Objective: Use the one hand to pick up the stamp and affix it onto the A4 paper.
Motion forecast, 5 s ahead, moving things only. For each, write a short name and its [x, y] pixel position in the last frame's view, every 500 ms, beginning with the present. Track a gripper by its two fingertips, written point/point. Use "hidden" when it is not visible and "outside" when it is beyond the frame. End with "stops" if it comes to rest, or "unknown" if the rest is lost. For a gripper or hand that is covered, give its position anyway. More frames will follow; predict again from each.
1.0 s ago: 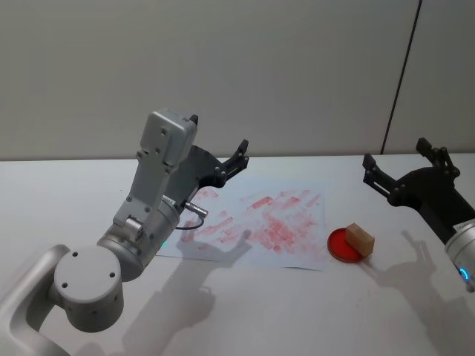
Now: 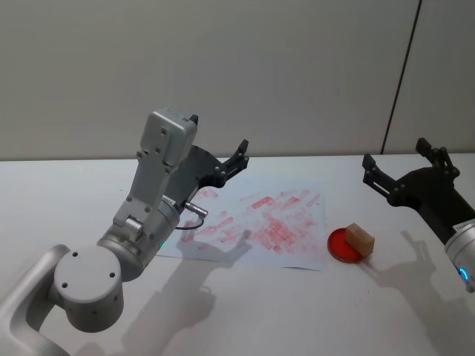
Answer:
wooden block stamp: [359, 240] [359, 240] [359, 240] [359, 240] [359, 240] [359, 240] [359, 240] [358, 240] [342, 236] [317, 228] [291, 220]
robot's right gripper: [368, 159]/[419, 144] [369, 159]/[419, 144] [367, 173]/[415, 157] [365, 210]/[409, 193] [355, 227]/[397, 208] [343, 238]/[383, 218] [339, 242]/[374, 223] [345, 239]/[363, 229] [348, 231]/[357, 226] [313, 195]/[322, 189] [278, 201]/[287, 196]

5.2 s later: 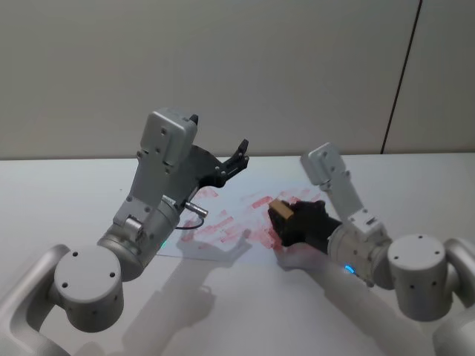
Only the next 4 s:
wooden block stamp: [281, 217] [278, 228] [277, 234] [302, 224] [332, 213] [354, 214] [358, 230] [357, 238] [357, 240]
robot's right gripper: [273, 212]/[281, 206] [268, 232]/[275, 226] [270, 232]/[278, 226] [272, 197]/[281, 192] [318, 186]/[328, 182] [347, 210]/[357, 206] [351, 229]/[360, 224] [343, 236]/[360, 227] [334, 242]/[367, 224]

